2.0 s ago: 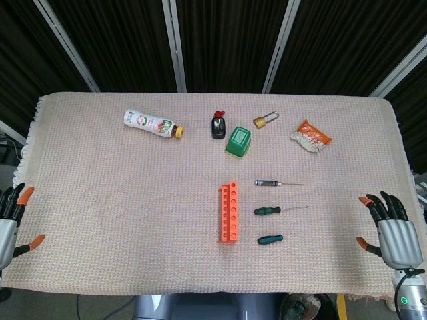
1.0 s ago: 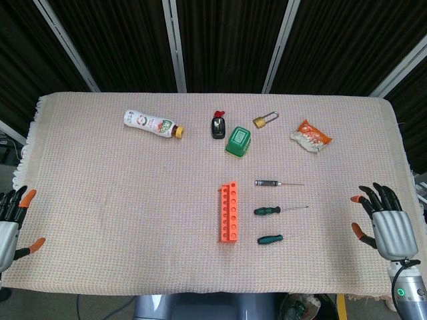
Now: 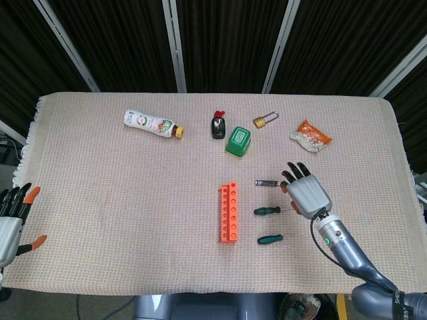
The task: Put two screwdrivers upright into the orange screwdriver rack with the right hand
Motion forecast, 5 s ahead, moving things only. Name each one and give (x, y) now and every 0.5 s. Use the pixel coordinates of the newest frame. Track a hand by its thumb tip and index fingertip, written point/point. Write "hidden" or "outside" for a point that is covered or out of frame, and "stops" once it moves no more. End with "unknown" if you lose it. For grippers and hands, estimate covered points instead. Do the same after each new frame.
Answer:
green and black screwdriver: (274, 210) (274, 210) (274, 210) (274, 210) (274, 210) (274, 209) (274, 207) (263, 206) (251, 199) (249, 202) (241, 207)
right robot hand: (292, 202)/(284, 192) (276, 211)/(268, 203) (267, 215)/(261, 204) (264, 216)/(258, 204) (263, 215)/(256, 205) (263, 214)/(256, 204) (264, 215)/(257, 201) (257, 209)/(254, 197) (252, 200)/(251, 186) (250, 205)/(250, 191) (242, 213)/(240, 199)

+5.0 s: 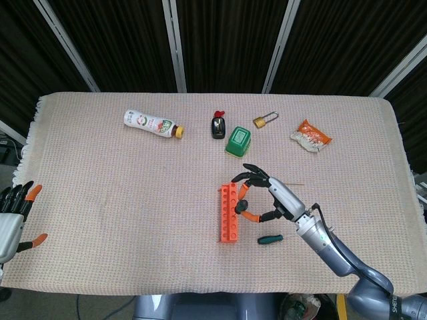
green and black screwdriver: (241, 207) (240, 210) (231, 215) (229, 213) (231, 214) (234, 216) stops
right robot hand: (242, 213)/(240, 199) (240, 215)/(237, 202) (230, 220)/(227, 207) (227, 219)/(225, 206) (230, 220)/(227, 207) (239, 214)/(235, 199) (263, 188)/(256, 175) (276, 183)/(271, 170) (265, 184)/(256, 169) (262, 185)/(254, 173) (266, 188)/(259, 177)

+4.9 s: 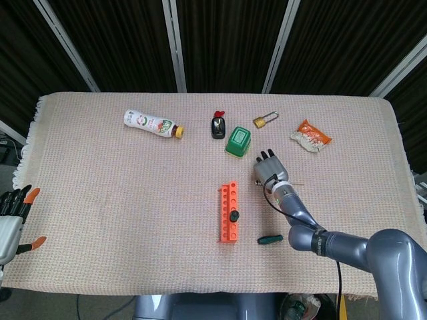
black and silver screwdriver: (273, 183) (274, 185) (275, 186) (275, 186) (273, 186) (269, 185) (264, 176) (254, 181) (247, 182) (242, 183) (240, 187)
left robot hand: (45, 237)/(39, 189) (46, 236)/(39, 188) (45, 236)/(39, 187) (46, 237)/(39, 188) (46, 236)/(39, 188) (48, 234)/(41, 185) (51, 234)/(47, 185) stops
right robot hand: (266, 188)/(259, 177) (268, 190)/(261, 179) (267, 191)/(261, 180) (266, 191)/(261, 181) (269, 193)/(262, 182) (266, 190)/(263, 181) (261, 181)/(264, 169) (252, 187)/(255, 174) (245, 188)/(248, 175) (241, 189)/(243, 176) (238, 192)/(241, 179)

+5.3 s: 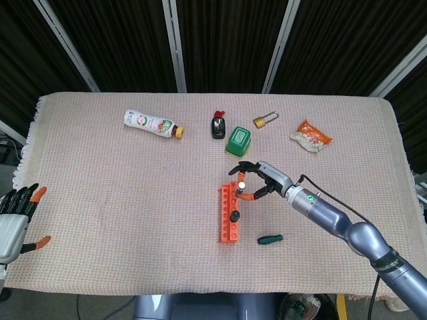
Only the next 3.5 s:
black and silver screwdriver: (240, 189) (236, 194) (234, 196) stops
right robot hand: (237, 195)/(240, 183) (234, 199)/(235, 187) (234, 199)/(232, 189) (236, 199)/(232, 189) (239, 200)/(232, 189) (248, 192)/(241, 181) (291, 173)/(288, 158) (332, 188)/(332, 158)

